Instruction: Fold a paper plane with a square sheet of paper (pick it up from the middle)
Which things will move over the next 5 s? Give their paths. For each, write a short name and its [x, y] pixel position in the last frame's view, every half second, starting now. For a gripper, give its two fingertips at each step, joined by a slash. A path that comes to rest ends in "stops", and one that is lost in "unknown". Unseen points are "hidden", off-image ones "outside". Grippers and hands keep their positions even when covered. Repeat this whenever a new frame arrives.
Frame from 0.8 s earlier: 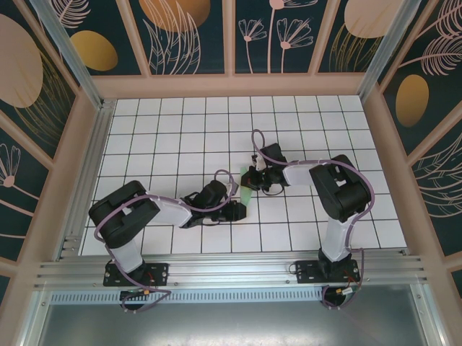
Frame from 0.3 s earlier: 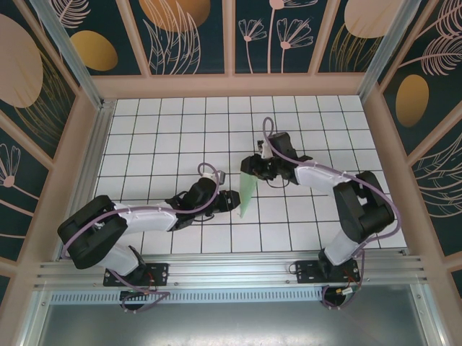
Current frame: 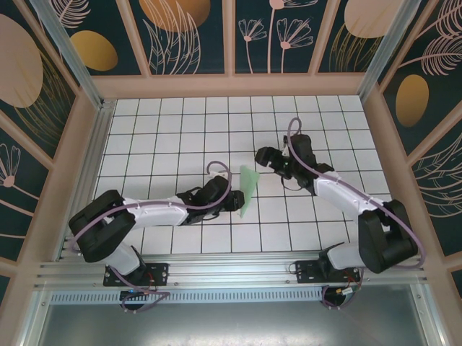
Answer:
green paper plane: [248, 187] [249, 187] [248, 187] [241, 187] [235, 187] stops
robot's left gripper: [232, 198]/[242, 198] [237, 201]/[245, 202] [237, 204]/[239, 204] [231, 202]/[231, 202] [231, 202]/[231, 202] [231, 203]/[232, 202] [231, 203]/[232, 203] [230, 204]/[232, 203] [209, 192]/[217, 186] [201, 198]/[210, 192] [198, 199]/[207, 193]
robot's right gripper: [258, 156]/[273, 165] [271, 159]/[287, 171] [270, 160]/[286, 172] [254, 176]/[269, 184] [238, 186]/[246, 188] [233, 189]/[242, 192] [233, 192]/[240, 194] [238, 195]/[239, 196] [242, 192]/[242, 192] [236, 195]/[241, 195] [236, 198]/[242, 198]

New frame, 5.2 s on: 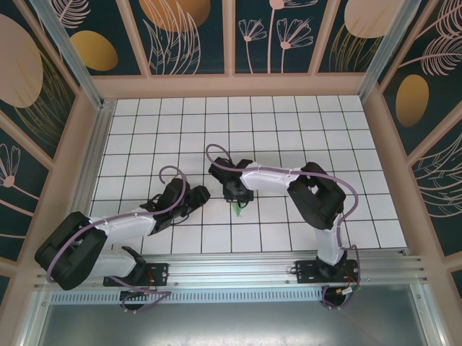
green paper plane: [237, 187] [238, 187] [239, 180] [248, 146] [254, 139] [255, 143] stops
robot's left gripper: [197, 199]/[207, 193] [197, 201]/[206, 194] [196, 202]/[206, 195] [181, 191]/[200, 180] [173, 183]/[194, 172] [174, 185]/[195, 175] [167, 168]/[190, 158] [116, 159]/[141, 145] [107, 170]/[133, 159] [117, 163]/[143, 157] [120, 160]/[146, 154]
robot's right gripper: [236, 198]/[242, 198] [239, 195]/[240, 195] [239, 196]/[240, 196] [253, 151]/[253, 151] [256, 150]/[258, 150] [256, 153]/[259, 153] [255, 121]/[276, 123] [329, 130]/[354, 144] [324, 163]/[348, 173] [316, 154]/[341, 160] [316, 154]/[341, 160]

